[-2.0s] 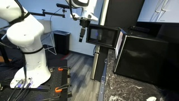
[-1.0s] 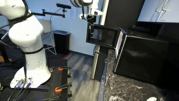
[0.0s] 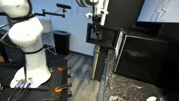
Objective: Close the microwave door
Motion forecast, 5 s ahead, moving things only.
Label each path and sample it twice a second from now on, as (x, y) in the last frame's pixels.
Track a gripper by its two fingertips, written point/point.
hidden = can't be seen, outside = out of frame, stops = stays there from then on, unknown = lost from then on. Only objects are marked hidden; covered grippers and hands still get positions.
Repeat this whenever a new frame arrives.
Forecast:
gripper: (97, 35)/(94, 33) (104, 32)/(99, 30) (106, 31)/(101, 28) (106, 31)/(101, 29) (103, 31)/(99, 29) (101, 30)/(97, 28) (102, 31)/(97, 28) (102, 27)/(99, 25) (99, 22)/(99, 22) (99, 24)/(99, 24) (99, 24)/(98, 24)

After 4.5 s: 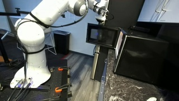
gripper: (99, 24)/(99, 24) (98, 24)/(98, 24) (97, 24)/(97, 24) (97, 24)/(97, 24) (97, 24)/(97, 24) (97, 24)/(97, 24) (97, 24)/(97, 24) (97, 25)/(97, 25) stops

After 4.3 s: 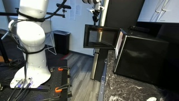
gripper: (95, 25)/(95, 25) (95, 25)/(95, 25) (97, 25)/(97, 25) (96, 24)/(96, 24) (95, 21)/(94, 21) (94, 25)/(94, 25) (94, 25)/(94, 25) (93, 25)/(93, 25) (92, 26)/(92, 26) (90, 26)/(90, 26) (91, 27)/(91, 27)

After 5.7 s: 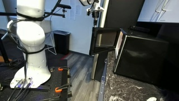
black microwave door: (105, 40) (107, 40) (108, 41) (109, 41) (110, 42) (111, 42) (111, 42) (111, 42) (111, 42) (110, 42) (109, 41)
gripper: (95, 29)/(95, 29) (95, 29)/(95, 29) (97, 30)/(97, 30) (100, 30)/(100, 30) (104, 31)/(104, 31) (105, 31)/(105, 31) (105, 31)/(105, 31) (105, 31)/(105, 31) (105, 31)/(105, 31) (102, 31)/(102, 31) (100, 30)/(100, 30)

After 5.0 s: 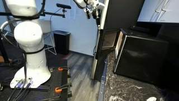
black microwave door: (109, 41) (108, 41) (108, 41) (111, 42) (113, 43) (113, 43) (113, 43) (114, 44) (116, 45) (117, 46) (118, 47)
gripper: (100, 30)/(100, 30) (99, 31)/(99, 31) (98, 31)/(98, 31) (104, 33)/(104, 33) (109, 34)/(109, 35) (96, 33)/(96, 33) (101, 33)/(101, 33) (110, 32)/(110, 32) (115, 33)/(115, 33) (120, 34)/(120, 34) (122, 35)/(122, 35)

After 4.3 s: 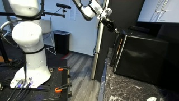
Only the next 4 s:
gripper: (118, 33)/(118, 33) (121, 34)/(121, 34) (121, 35)/(121, 35) (106, 37)/(106, 37) (94, 36)/(94, 36) (87, 39)/(87, 39) (86, 42)/(86, 42) (88, 41)/(86, 41) (92, 39)/(88, 37)

